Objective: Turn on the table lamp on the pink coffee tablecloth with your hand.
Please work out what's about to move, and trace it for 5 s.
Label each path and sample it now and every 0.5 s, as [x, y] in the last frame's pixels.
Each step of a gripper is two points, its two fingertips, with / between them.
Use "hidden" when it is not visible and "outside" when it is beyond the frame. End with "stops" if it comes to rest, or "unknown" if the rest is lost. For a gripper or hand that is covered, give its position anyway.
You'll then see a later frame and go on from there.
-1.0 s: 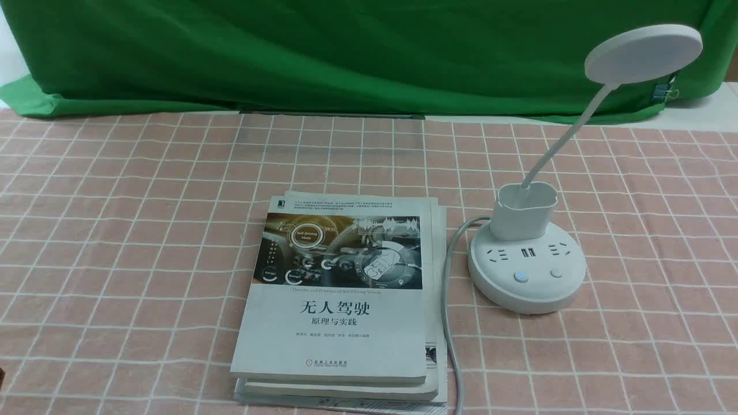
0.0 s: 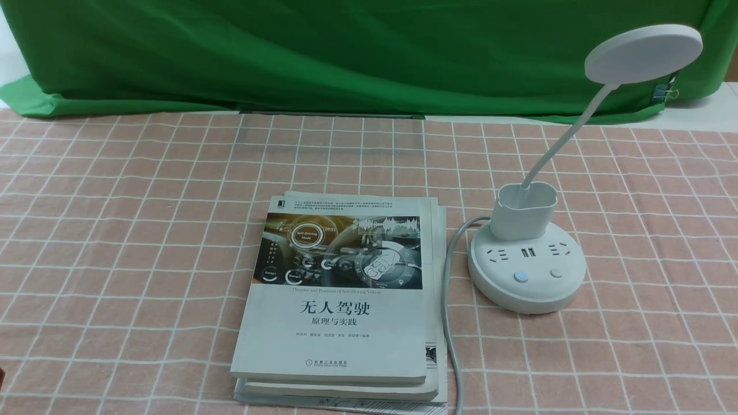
robot's right gripper: outside outside outside outside outside outside [734, 284]/outside [575, 271]/[578, 270] [549, 259]/[552, 258] stops

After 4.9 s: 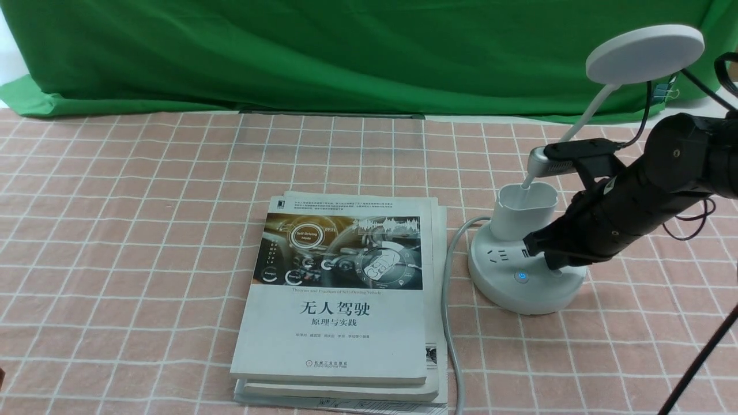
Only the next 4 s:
robot's right gripper: [552, 265]/[554, 264] [555, 249]/[558, 249] [555, 272]/[558, 271] [569, 243]/[572, 242] [637, 322]/[640, 321] [710, 313]/[717, 312] outside outside outside

